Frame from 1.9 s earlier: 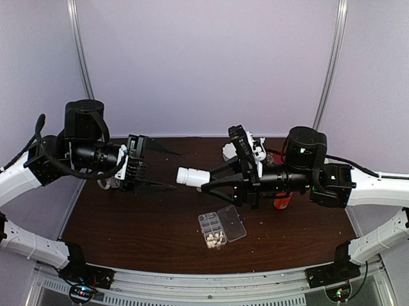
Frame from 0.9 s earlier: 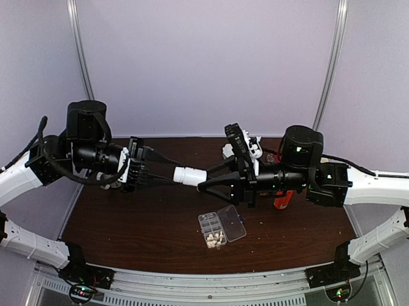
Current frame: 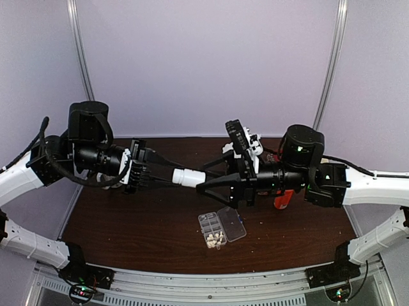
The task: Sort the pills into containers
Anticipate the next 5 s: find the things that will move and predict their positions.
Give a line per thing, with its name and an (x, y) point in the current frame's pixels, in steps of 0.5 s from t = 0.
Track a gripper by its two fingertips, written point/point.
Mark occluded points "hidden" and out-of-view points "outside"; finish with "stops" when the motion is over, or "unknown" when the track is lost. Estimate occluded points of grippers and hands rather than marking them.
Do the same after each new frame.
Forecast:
white pill bottle: (190, 178) (191, 174) (191, 173) (193, 172) (203, 164) (208, 165) (208, 165) (207, 171) (210, 176) (214, 182) (224, 192)
white bottle cap: (178, 177) (178, 173) (178, 171) (180, 170) (190, 161) (195, 161) (194, 161) (191, 167) (190, 192) (190, 223) (188, 223)
robot's left gripper: (182, 170)/(179, 184) (182, 165)/(179, 179) (182, 164)/(179, 179) (185, 165)/(182, 179) (192, 158)/(192, 167) (195, 163)/(196, 163) (196, 163)/(197, 162) (194, 157)/(194, 155) (189, 153)/(190, 152) (155, 175)/(175, 183) (164, 201)/(182, 214)
robot's right gripper: (197, 188)/(198, 170) (197, 188)/(198, 171) (196, 178)/(197, 171) (199, 179)/(199, 171) (207, 174)/(210, 162) (212, 176)/(214, 163) (212, 175)/(215, 162) (212, 177)/(215, 165) (212, 182)/(216, 171) (218, 187)/(222, 177) (226, 199)/(229, 190)

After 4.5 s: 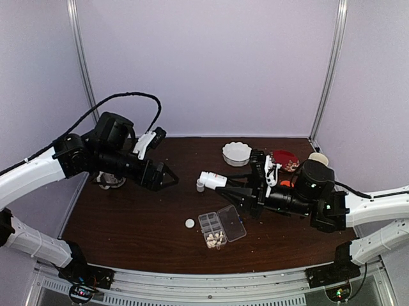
white pill bottle: (213, 181) (223, 191) (231, 199) (233, 203) (230, 207) (229, 213) (226, 220) (226, 225) stops
robot's left gripper: (159, 172)/(177, 180) (161, 197)/(179, 209) (175, 214)/(192, 226) (181, 219)/(192, 226) (182, 220)/(190, 225) stops
robot's right gripper: (217, 188)/(221, 178) (224, 197)/(228, 187) (235, 206)/(238, 197) (237, 207)/(240, 199) (232, 212)/(236, 205) (231, 218)/(235, 212) (227, 224)/(232, 218) (227, 230)/(232, 225) stops

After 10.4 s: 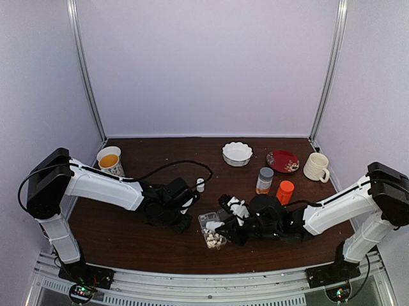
white pill bottle: (215, 226) (215, 226) (218, 223) (221, 219) (250, 174) (288, 121) (294, 119) (296, 123) (294, 131) (291, 142) (290, 145)
robot's left gripper: (182, 221)/(188, 226) (182, 222)/(189, 226) (182, 222)/(189, 226) (182, 221)/(189, 226) (181, 222)/(188, 227) (180, 221)/(189, 227) (178, 219)/(192, 227) (179, 223)/(190, 229) (182, 223)/(189, 227) (191, 218)/(198, 221) (194, 215)/(201, 217)
robot's right gripper: (217, 230)/(222, 224) (217, 230)/(222, 224) (217, 230)/(222, 224) (223, 223)/(227, 217) (251, 184)/(255, 177) (291, 130)/(295, 122) (304, 127)/(306, 117) (300, 136)/(301, 125) (288, 151)/(290, 140) (293, 156)/(294, 146) (294, 155)/(296, 146)

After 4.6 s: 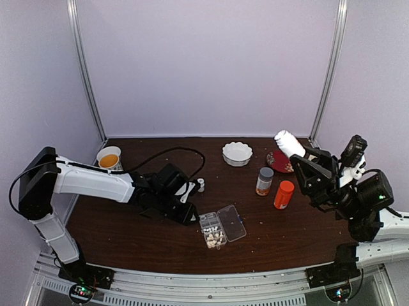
white pill bottle: (290, 145) (290, 145) (289, 145) (288, 146) (287, 147) (286, 147) (285, 147) (285, 148) (280, 149) (277, 150) (276, 150)
white bottle cap: (193, 218) (198, 218) (202, 218) (201, 219) (200, 220) (196, 222) stops
robot's left gripper: (191, 218)/(198, 221) (194, 214)/(203, 217) (190, 211)/(206, 217) (191, 215)/(200, 218) (190, 218)/(197, 220) (187, 222)/(192, 224) (188, 222)/(192, 223) (188, 221)/(192, 222) (185, 220)/(189, 221) (178, 222)/(186, 225) (189, 225)/(189, 225)
robot's right gripper: (293, 156)/(295, 146) (294, 155)/(296, 146) (293, 156)/(294, 146) (291, 157)/(292, 147) (290, 158)/(292, 148) (289, 158)/(290, 149) (290, 158)/(291, 148) (288, 159)/(290, 149) (283, 161)/(285, 151) stops

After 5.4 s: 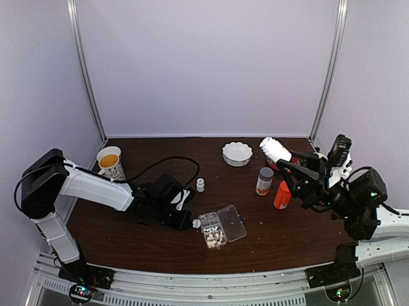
white bottle cap: (196, 224) (196, 224) (195, 225) (192, 228) hidden hidden (184, 233) (185, 228) (185, 226) hidden hidden
robot's left gripper: (191, 225)/(191, 225) (193, 223)/(193, 223) (194, 224)/(194, 224) (187, 222)/(187, 222) (181, 222)/(195, 230) (177, 236)/(185, 242) (178, 235)/(182, 238) (178, 227)/(183, 229) (175, 220)/(189, 227) (174, 223)/(187, 230) (179, 223)/(188, 228)
robot's right gripper: (280, 161)/(281, 151) (280, 161)/(282, 151) (282, 160)/(284, 151) (279, 162)/(280, 152) (277, 163)/(278, 153) (277, 160)/(278, 150) (272, 162)/(273, 152) stops

